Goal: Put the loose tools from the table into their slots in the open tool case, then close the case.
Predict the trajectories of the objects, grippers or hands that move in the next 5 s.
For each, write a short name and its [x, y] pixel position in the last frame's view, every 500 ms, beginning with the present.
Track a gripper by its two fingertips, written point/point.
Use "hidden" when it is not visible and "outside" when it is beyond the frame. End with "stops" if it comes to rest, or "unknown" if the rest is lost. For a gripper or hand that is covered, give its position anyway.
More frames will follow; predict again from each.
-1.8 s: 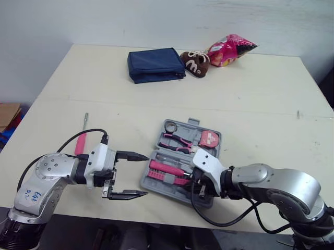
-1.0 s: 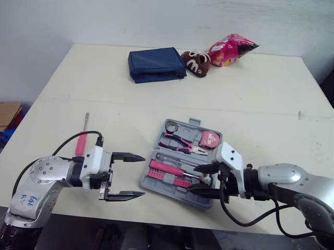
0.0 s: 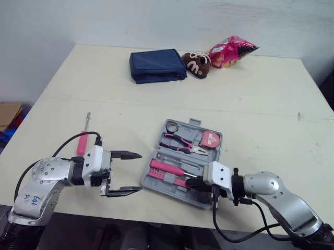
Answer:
pink-handled screwdriver: [83, 136] [83, 136] [84, 136] [84, 136] [85, 136] [114, 152] [144, 169] [170, 183] [182, 190] stops
left gripper: [142, 156]/[143, 188] [69, 144]/[85, 165] [72, 143]/[90, 157] [75, 142]/[94, 150] [78, 141]/[99, 143] [108, 153]/[120, 158] [138, 164]/[141, 172] [163, 175]/[160, 186] [174, 182]/[171, 191] [174, 182]/[171, 192] [190, 174]/[178, 190]
right gripper: [185, 181]/[186, 184] [272, 152]/[264, 168] [267, 145]/[256, 166] [262, 138]/[248, 163] [257, 131]/[241, 160] [252, 142]/[239, 173] [246, 152]/[237, 185] [242, 162]/[235, 197] [241, 168]/[235, 204] [241, 168]/[233, 204] [243, 169]/[236, 204]

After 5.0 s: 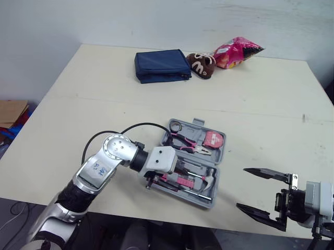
grey plastic tool case: [185, 164] [185, 164] [185, 165] [185, 166] [185, 166] [185, 165] [188, 168] [186, 170] [187, 170] stops
pink-handled screwdriver: [180, 189] [180, 189] [179, 190] [178, 190] [178, 190] [178, 190] [185, 197] stops
pink-handled claw hammer: [184, 172] [185, 172] [184, 174] [184, 174] [184, 174] [184, 173] [188, 179] [186, 181] [187, 181] stops
left gripper: [190, 174]/[178, 190] [179, 180]/[175, 183] [178, 183]/[175, 186] [171, 177]/[169, 181] [161, 160]/[158, 164] [161, 147]/[158, 150] [162, 157]/[159, 161] [160, 159]/[158, 164] [135, 137]/[147, 152] [144, 139]/[159, 148] [162, 149]/[165, 145]
right gripper: [243, 169]/[236, 204] [247, 170]/[240, 204] [248, 172]/[240, 206] [252, 168]/[241, 197] [246, 164]/[236, 182] [224, 168]/[223, 171] [216, 164]/[217, 167] [214, 167]/[216, 170] [252, 159]/[236, 171] [219, 154]/[217, 156] [217, 151]/[215, 153]

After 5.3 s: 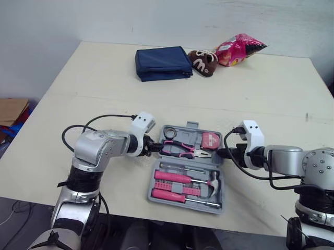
grey plastic tool case: [188, 169] [188, 158] [188, 165] [186, 175] [187, 176] [187, 176] [187, 170] [186, 165] [185, 165] stops
pink-handled screwdriver: [185, 200] [183, 190] [183, 188] hidden hidden hidden hidden hidden hidden hidden hidden
pink-handled claw hammer: [189, 180] [186, 171] [186, 172] hidden hidden hidden hidden hidden hidden hidden hidden
left gripper: [161, 149]/[164, 146] [162, 135]/[157, 151] [150, 135]/[151, 151] [128, 139]/[134, 152] [150, 135]/[150, 138] [170, 146]/[169, 148] [166, 146]/[166, 149] [172, 151]/[171, 154] [196, 162]/[195, 165] [196, 161]/[195, 164] [194, 161]/[193, 163]
right gripper: [218, 151]/[217, 153] [220, 141]/[218, 144] [232, 149]/[225, 160] [250, 160]/[239, 177] [235, 196]/[234, 198] [208, 202]/[207, 205] [222, 179]/[221, 182] [233, 163]/[232, 165] [227, 171]/[225, 174] [212, 175]/[210, 178] [204, 172]/[202, 176]

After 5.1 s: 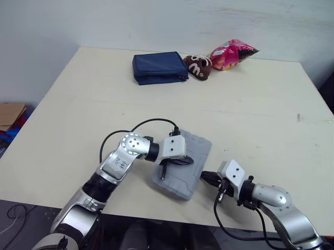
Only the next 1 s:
left gripper: [194, 160]/[193, 163] [193, 158]/[192, 161] [133, 130]/[139, 147]
right gripper: [202, 172]/[200, 176] [199, 169]/[197, 173] [260, 157]/[254, 171]

